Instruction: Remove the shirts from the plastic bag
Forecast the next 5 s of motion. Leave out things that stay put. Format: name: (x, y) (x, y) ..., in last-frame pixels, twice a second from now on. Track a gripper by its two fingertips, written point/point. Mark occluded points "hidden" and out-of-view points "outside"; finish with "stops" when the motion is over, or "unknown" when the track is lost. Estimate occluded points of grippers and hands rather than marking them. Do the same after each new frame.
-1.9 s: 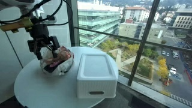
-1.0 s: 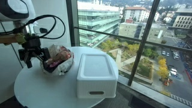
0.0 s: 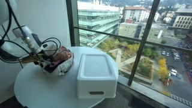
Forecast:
dark navy shirt: (53, 67) (53, 66) (54, 65) (54, 62) (54, 57) (58, 42) (75, 32) (88, 50) (93, 64) (93, 67) (93, 68)
purple shirt: (55, 64) hidden hidden (53, 51) (51, 41) (53, 19) (68, 8) (82, 29) (87, 46) (86, 52) (85, 53)
gripper: (52, 65)/(43, 67) (61, 68)/(53, 70) (57, 67)/(54, 68) (52, 57)/(50, 57) (52, 41)/(50, 42) (54, 17)/(53, 19) outside (89, 19)/(88, 22) (89, 57)/(86, 59) (73, 34)/(67, 40) (48, 48)/(40, 50)

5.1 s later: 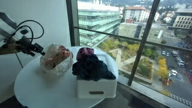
pale pink and beige shirt: (56, 61) (56, 61) (57, 61) (59, 59) (58, 59) (56, 59) (58, 59) (61, 51) (73, 36) (87, 21) (96, 42)
gripper: (44, 54)/(35, 55) (41, 64)/(30, 65) (58, 61)/(49, 64) (63, 63)/(57, 66) (58, 60)/(56, 60) (56, 54)/(55, 55) (58, 51)/(57, 52) (61, 35)/(60, 37) (65, 3)/(64, 5) outside (93, 23)/(92, 24)

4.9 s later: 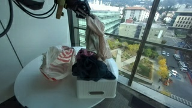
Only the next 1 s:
pale pink and beige shirt: (97, 40) (90, 55) (89, 57)
gripper: (94, 17)/(93, 18) (85, 50)/(83, 51) (77, 26)/(71, 28)

